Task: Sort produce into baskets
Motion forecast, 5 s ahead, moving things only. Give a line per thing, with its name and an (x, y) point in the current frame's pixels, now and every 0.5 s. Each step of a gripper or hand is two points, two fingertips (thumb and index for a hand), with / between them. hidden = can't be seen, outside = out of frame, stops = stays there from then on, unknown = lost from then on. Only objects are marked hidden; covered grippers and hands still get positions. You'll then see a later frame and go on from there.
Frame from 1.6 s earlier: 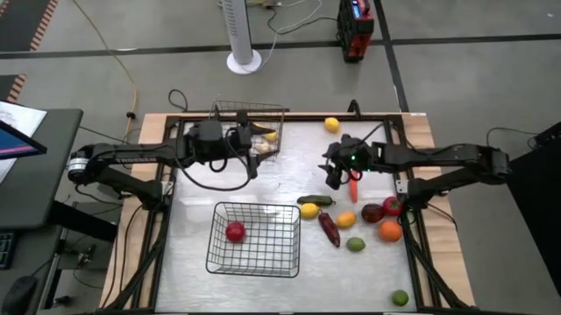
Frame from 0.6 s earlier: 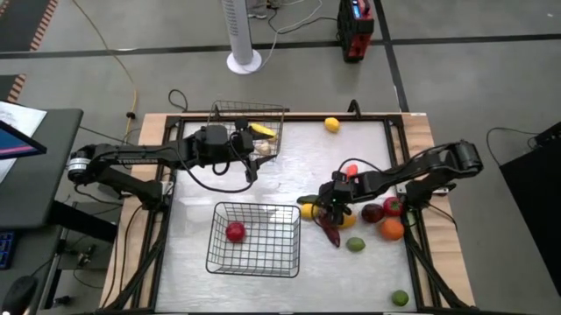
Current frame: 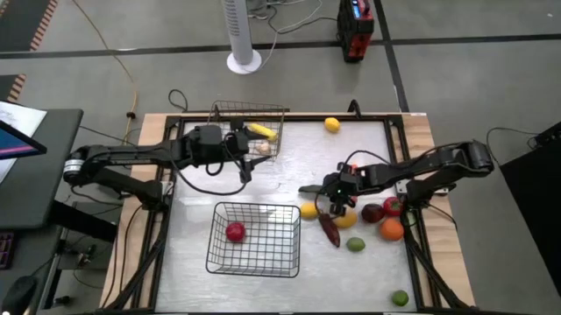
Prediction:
green cucumber: (316, 189) (296, 173) (276, 157) (259, 144) stops
yellow lemon: (309, 210) (309, 210) (309, 210) (309, 210) (309, 210) (309, 210) (309, 208) (299, 171) (280, 128) (263, 133) (241, 145)
robot's left gripper: (269, 138)/(272, 155) (257, 128)/(263, 145) (255, 125)/(261, 141) (252, 123)/(258, 140) stops
robot's right gripper: (326, 195)/(328, 187) (308, 148)/(312, 139) (268, 129)/(271, 117) (277, 134)/(282, 120) (310, 188)/(313, 172) (306, 215)/(306, 198) (306, 215)/(307, 201) (303, 173)/(306, 160) (269, 129)/(273, 117) (257, 136)/(262, 120) (325, 173)/(328, 157)

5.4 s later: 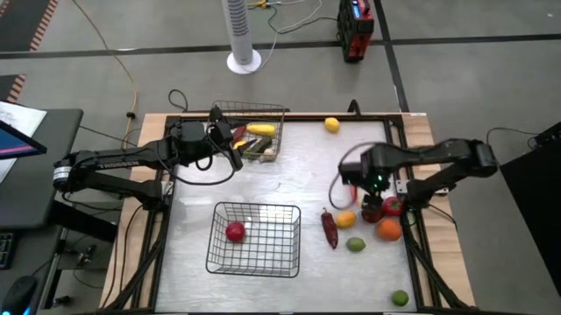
red tomato: (393, 206) (393, 206) (393, 206) (394, 207) (390, 206) (371, 203) (321, 195) (293, 210) (280, 234) (269, 240) (270, 238)
dark purple fruit: (373, 213) (373, 213) (373, 213) hidden hidden hidden (346, 202) (344, 204) (338, 211) hidden hidden
dark red chili pepper: (330, 228) (330, 228) (330, 228) (330, 228) (327, 228) (321, 227) (311, 225) stops
yellow-orange oval fruit: (345, 220) (345, 220) (345, 220) (349, 220) (350, 221) (346, 223) (339, 230) stops
robot's right gripper: (376, 202)/(382, 184) (388, 213)/(394, 191) (392, 215)/(396, 194) (397, 216)/(398, 195) (397, 215)/(396, 198) (380, 207)/(381, 191) (336, 200)/(338, 183) (295, 227)/(292, 208) (305, 222)/(302, 198) (319, 223)/(315, 203) (336, 220)/(335, 202)

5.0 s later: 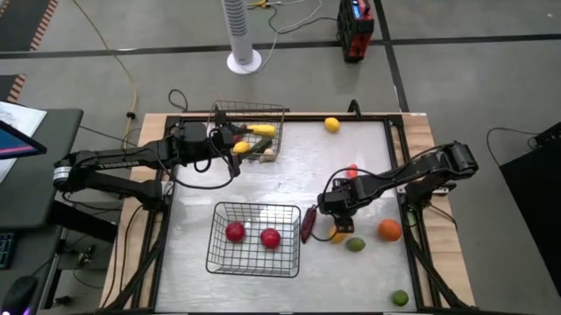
red tomato: (270, 238) (270, 238) (270, 238) (270, 238) (270, 238) (270, 238) (269, 242) (265, 251) (262, 258) stops
dark purple fruit: hidden (350, 209) hidden hidden hidden hidden (291, 216) (275, 224) (269, 230) (276, 231) (278, 232)
robot's right gripper: (336, 220)/(335, 202) (340, 218)/(337, 197) (348, 219)/(348, 197) (353, 219)/(353, 197) (355, 216)/(356, 198) (318, 215)/(318, 195) (288, 230)/(283, 207) (305, 221)/(302, 198) (315, 228)/(310, 206) (312, 228)/(305, 208) (314, 219)/(310, 207)

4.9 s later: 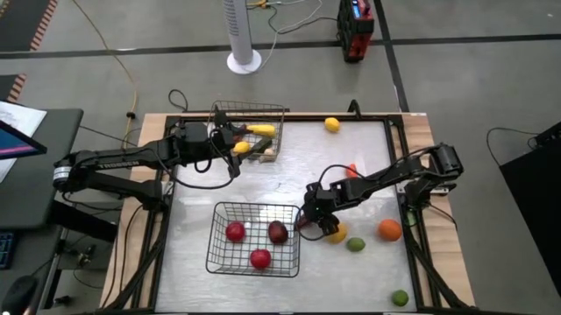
yellow lemon: (331, 124) (331, 124) (331, 124) (331, 124) hidden hidden (331, 124) (322, 125) (300, 129) (277, 132) (272, 155)
dark red chili pepper: (305, 219) (314, 206) (295, 165) (262, 137) (250, 138) stops
robot's right gripper: (313, 221)/(308, 207) (324, 211)/(322, 203) (306, 166)/(307, 156) (269, 135)/(271, 125) (264, 135)/(267, 119) (303, 119)/(310, 104) (323, 123)/(333, 114) (329, 135)/(337, 126) (315, 136)/(321, 126) (270, 141)/(275, 127) (265, 166)/(266, 152)

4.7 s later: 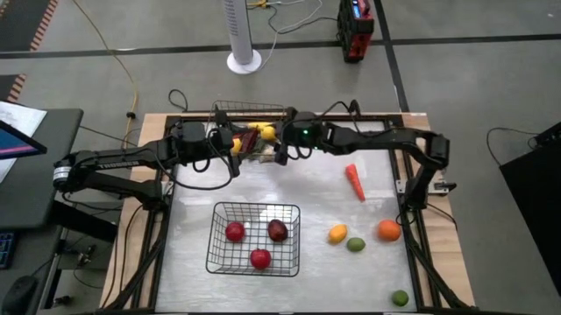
yellow lemon: (233, 144) (233, 144) (233, 144) (233, 144) (233, 144) (233, 145) (233, 146) (232, 146) (229, 148) (226, 153) (224, 155)
yellow lemon: (268, 133) (274, 169) (279, 205) (270, 224) (255, 234) (257, 241) stops
white garlic bulb: (268, 152) (268, 152) (268, 152) (268, 152) (268, 152) (268, 152) (268, 152) (268, 152) (266, 155) (264, 161) (263, 163)
robot's left gripper: (255, 131)/(259, 148) (253, 130)/(257, 147) (253, 132)/(257, 149) (248, 131)/(254, 147) (238, 136)/(246, 148) (233, 130)/(242, 139) (232, 135)/(241, 143) (231, 138)/(240, 146) (229, 139)/(237, 149) (230, 142)/(236, 149) (226, 142)/(232, 150)
robot's right gripper: (263, 141)/(267, 127) (275, 198)/(270, 184) (282, 231)/(276, 217) (283, 236)/(276, 220) (290, 212)/(287, 189) (309, 183)/(313, 161) (319, 173)/(324, 152) stops

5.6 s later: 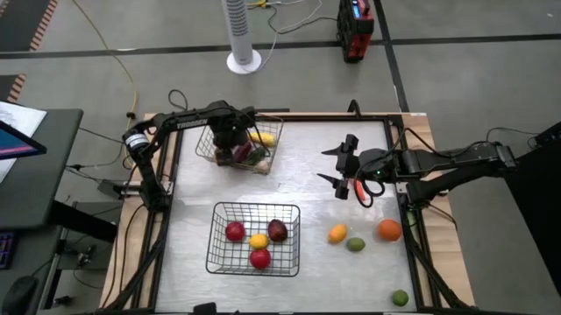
green cucumber: (253, 157) (254, 157) (253, 157) (252, 161) (248, 164) (246, 162) (242, 160) stops
yellow lemon: (224, 155) (228, 155) (224, 157) (223, 160) (220, 158) hidden hidden (227, 137) stops
white garlic bulb: (263, 164) (263, 164) (262, 164) (260, 167) (256, 171) (253, 170) (248, 169) stops
hand on the left: outside (202, 309)/(181, 307) (198, 313)/(188, 306) (195, 313)/(184, 307) (202, 312)/(183, 305) (207, 310)/(194, 303) (221, 312)/(224, 296) (203, 311)/(206, 291) (188, 310)/(191, 290) (190, 309)/(193, 288) (193, 307)/(196, 284)
robot's left gripper: (221, 146)/(222, 157) (229, 142)/(223, 152) (227, 151)/(218, 158) (228, 158)/(219, 165) (224, 153)/(215, 160) (221, 150)/(211, 155) (240, 136)/(229, 142) (231, 129)/(225, 139) (228, 129)/(224, 139) (227, 129)/(222, 142) (227, 132)/(220, 144)
robot's right gripper: (317, 174)/(322, 152) (318, 174)/(322, 152) (318, 165)/(324, 144) stops

